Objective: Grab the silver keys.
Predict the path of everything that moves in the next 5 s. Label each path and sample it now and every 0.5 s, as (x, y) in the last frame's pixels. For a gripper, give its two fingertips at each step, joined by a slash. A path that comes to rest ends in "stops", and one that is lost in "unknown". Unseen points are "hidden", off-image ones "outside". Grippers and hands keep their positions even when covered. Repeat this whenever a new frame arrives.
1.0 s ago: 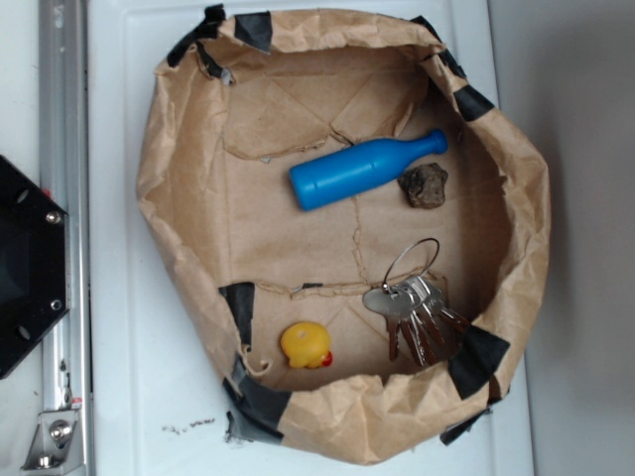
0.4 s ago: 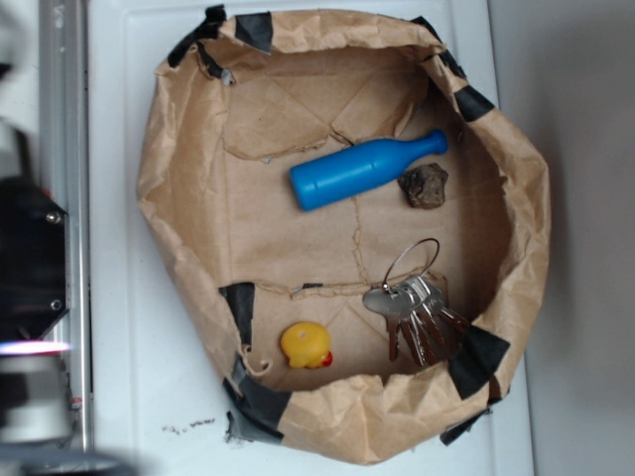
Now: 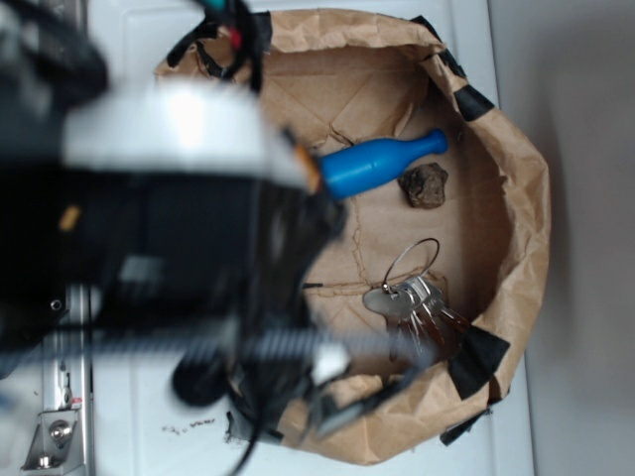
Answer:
silver keys on ring: (415, 305) (415, 305) (415, 305) (415, 305) (415, 305) (415, 305) (415, 305) (414, 306) (411, 306) (387, 292) (384, 241)
robot's right gripper: (237, 214)/(301, 331) (280, 146)/(340, 230) (294, 157)/(353, 234) (296, 156)/(355, 234) (360, 203)/(413, 275) (375, 242)/(427, 311) (391, 258)/(436, 317) (390, 267)/(411, 294) (382, 271)/(397, 290) (358, 263)/(373, 285) (351, 176)/(369, 201)

